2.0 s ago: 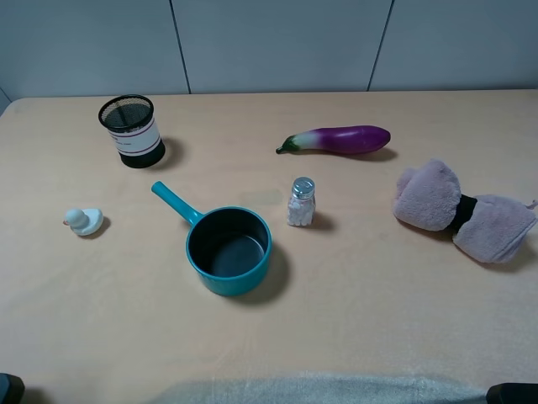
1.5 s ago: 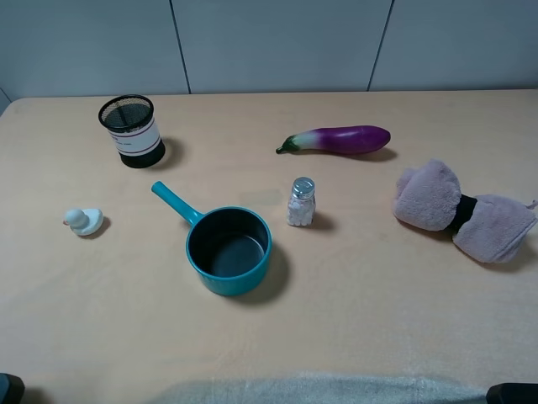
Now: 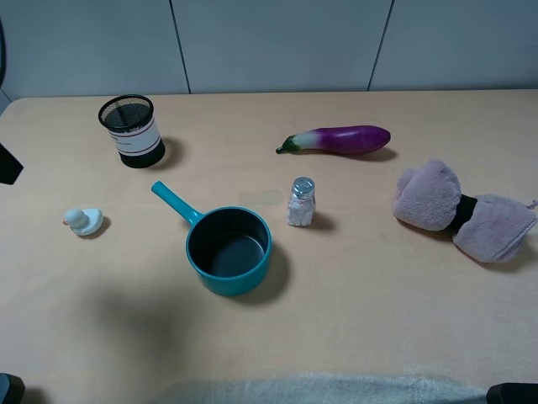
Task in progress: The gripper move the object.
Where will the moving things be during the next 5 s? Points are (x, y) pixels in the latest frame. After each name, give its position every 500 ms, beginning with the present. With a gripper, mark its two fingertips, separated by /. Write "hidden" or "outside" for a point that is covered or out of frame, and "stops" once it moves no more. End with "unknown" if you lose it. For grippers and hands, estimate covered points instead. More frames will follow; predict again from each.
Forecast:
black robot gripper: (13, 182)/(21, 169) (41, 187)/(49, 177) (37, 186)/(44, 178) (54, 201)/(59, 193) (76, 221)/(80, 213) (86, 238)/(83, 225) (98, 241)/(78, 214) (100, 244)/(79, 214) (100, 245)/(83, 220) (98, 244)/(86, 225) (97, 243)/(86, 224)

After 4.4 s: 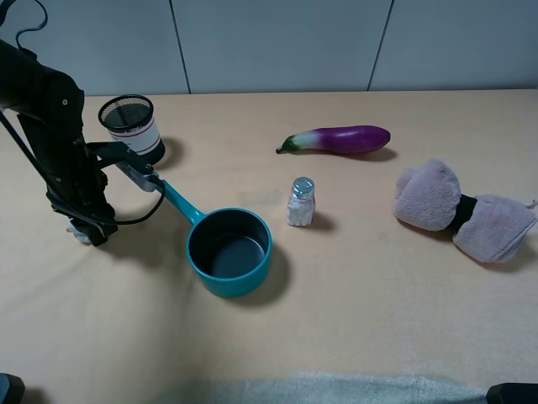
small white rubber duck: (86, 231) (85, 229) (99, 191) (126, 129) (155, 89) (204, 102) (247, 108) (254, 116) (256, 125) (256, 133) (256, 136)
black robot gripper: (98, 244)/(87, 226) (97, 243)/(86, 224) (113, 206)/(101, 185) (141, 144)/(128, 123) (171, 104)/(157, 84) (218, 118)/(204, 99) (257, 123)/(245, 104) (264, 131)/(251, 112) (264, 139)/(252, 121) (263, 146)/(251, 128) (264, 150)/(251, 132)

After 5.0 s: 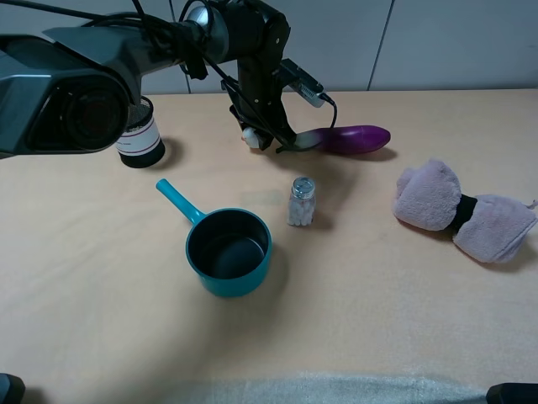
black robot gripper: (263, 150)/(251, 132) (268, 153)/(244, 130) (269, 137)/(236, 111) (267, 109)/(230, 82) outside outside (76, 43)/(3, 10) outside outside outside outside

